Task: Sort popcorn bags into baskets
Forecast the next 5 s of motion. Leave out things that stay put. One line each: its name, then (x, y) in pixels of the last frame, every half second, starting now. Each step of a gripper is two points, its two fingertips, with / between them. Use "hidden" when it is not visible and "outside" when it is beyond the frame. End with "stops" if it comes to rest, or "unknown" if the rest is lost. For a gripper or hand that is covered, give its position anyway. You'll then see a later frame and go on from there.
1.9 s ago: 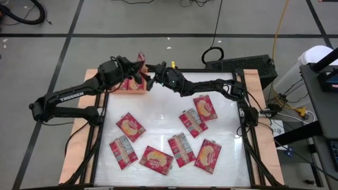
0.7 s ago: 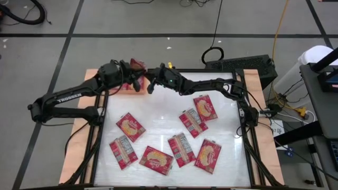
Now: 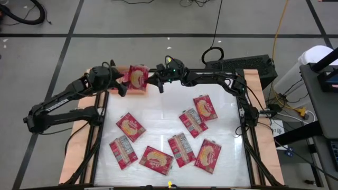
red popcorn bag: (138, 78) (138, 79) (126, 75) (124, 77) (124, 78) (121, 80) stops
robot's left gripper: (124, 75)/(131, 82) (132, 82)/(133, 83) (121, 78)/(121, 78) (120, 81)/(120, 81) (122, 83)/(123, 83) (115, 81)/(115, 81) (115, 83)/(116, 84) (113, 81)/(118, 82) (112, 71)/(117, 73) (139, 78)/(143, 82) (160, 92)/(162, 97)
robot's right gripper: (145, 81)/(145, 81) (145, 83)/(145, 82) (152, 84)/(153, 81) (162, 89)/(162, 85) (176, 89)/(177, 85) (177, 91)/(178, 87) (177, 95)/(177, 91) (175, 100)/(176, 96) (175, 100)/(176, 96) (182, 111)/(183, 107) (190, 132)/(190, 125)

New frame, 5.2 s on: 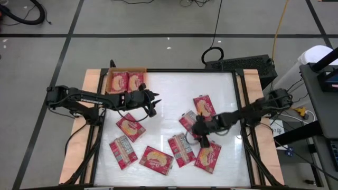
red popcorn bag: (193, 125) (193, 126) (193, 125) (188, 119) (185, 115) (185, 112) (181, 105) (175, 97) (170, 98) (170, 94) (167, 88)
robot's left gripper: (159, 95)/(161, 100) (159, 96)/(161, 101) (160, 93)/(162, 98) (168, 103)/(169, 109) (177, 110)/(176, 122) (177, 106)/(176, 110) (175, 105)/(175, 105) (166, 95)/(166, 95) (161, 97)/(161, 98) (155, 87)/(157, 92) (151, 82)/(153, 88)
robot's right gripper: (194, 140)/(193, 132) (201, 139)/(200, 130) (200, 135)/(199, 129) (191, 126)/(191, 126) (188, 117)/(188, 117) (185, 112)/(185, 112) (184, 104)/(185, 103) (176, 98)/(180, 90) (167, 101)/(169, 95) (172, 98)/(172, 97) (180, 81)/(180, 81)

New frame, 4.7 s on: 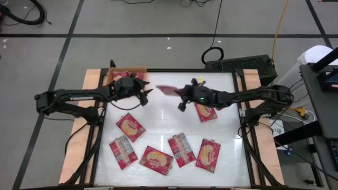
red popcorn bag: (171, 91) (165, 86) (159, 80) (154, 74) (150, 67) (147, 62) (143, 67) (137, 69) (135, 77) (136, 79) (136, 80)
robot's left gripper: (150, 83)/(153, 89) (153, 84)/(154, 90) (149, 77)/(150, 87) (145, 78)/(145, 83) (141, 74)/(141, 75) (139, 62)/(140, 63) (135, 64)/(135, 64) (133, 67)/(133, 67) (131, 72)/(131, 72) (130, 74)/(132, 75) (127, 71)/(131, 74)
robot's right gripper: (175, 90)/(175, 90) (178, 79)/(178, 79) (170, 78)/(170, 78) (164, 78)/(164, 78) (163, 78)/(165, 74) (169, 90)/(172, 84) (176, 103)/(177, 97) (179, 107)/(179, 101) stops

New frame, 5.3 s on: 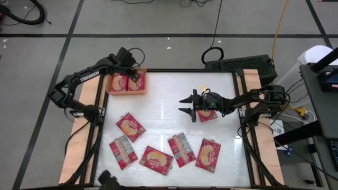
red popcorn bag: (205, 108) (205, 108) (205, 108) (202, 108) (198, 106) (195, 99) (191, 92) (187, 87) (179, 87) (169, 83) (145, 67)
robot's left gripper: (131, 70)/(136, 74) (157, 85)/(159, 89) (163, 93)/(165, 97) (164, 94)/(165, 98) (165, 93)/(166, 97) (173, 92)/(174, 96) (174, 80)/(174, 86) (175, 77)/(175, 84) (174, 79)/(173, 82) (162, 75)/(162, 75) (138, 60)/(138, 60)
robot's right gripper: (178, 108)/(179, 102) (192, 109)/(195, 104) (212, 116)/(218, 114) (207, 118)/(213, 115) (203, 114)/(203, 113) (197, 98)/(197, 98) (199, 90)/(199, 90) (193, 93)/(193, 93) (186, 92)/(186, 92) (185, 93)/(187, 91) (184, 101)/(185, 97)

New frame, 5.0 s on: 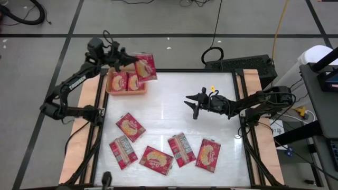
red popcorn bag: (145, 67) (140, 73) (130, 78) (122, 82) (119, 81) (119, 83) stops
robot's left gripper: (138, 60)/(138, 60) (133, 65)/(133, 65) (126, 81)/(126, 81) (122, 73)/(122, 73) (118, 73)/(118, 73) (119, 76)/(120, 77) (120, 77)/(120, 77) (121, 75)/(121, 75) (122, 74)/(122, 74) (121, 75)/(121, 75) (116, 76)/(121, 78)

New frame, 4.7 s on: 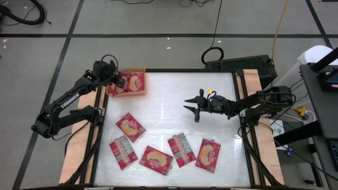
red popcorn bag: (182, 150) (182, 150) (182, 150) (182, 150) (182, 150) (182, 150) (182, 150) (182, 150) (181, 149) (181, 139) (182, 132)
robot's left gripper: (120, 76)/(121, 77) (118, 74)/(124, 77) (136, 79)/(138, 79) (134, 80)/(135, 80) (128, 79)/(129, 79) (123, 77)/(124, 77) (139, 82)/(140, 83) (158, 109)/(158, 110) (162, 114)/(162, 115) (161, 113)/(161, 114) (161, 109)/(161, 110)
robot's right gripper: (183, 106)/(184, 101) (183, 106)/(184, 101) (183, 105)/(184, 101) (183, 105)/(184, 101) (183, 105)/(184, 101) (183, 105)/(184, 101) (182, 118)/(183, 115) (183, 139)/(185, 134) (178, 141)/(181, 135) (177, 122)/(178, 120) (177, 120)/(179, 115)

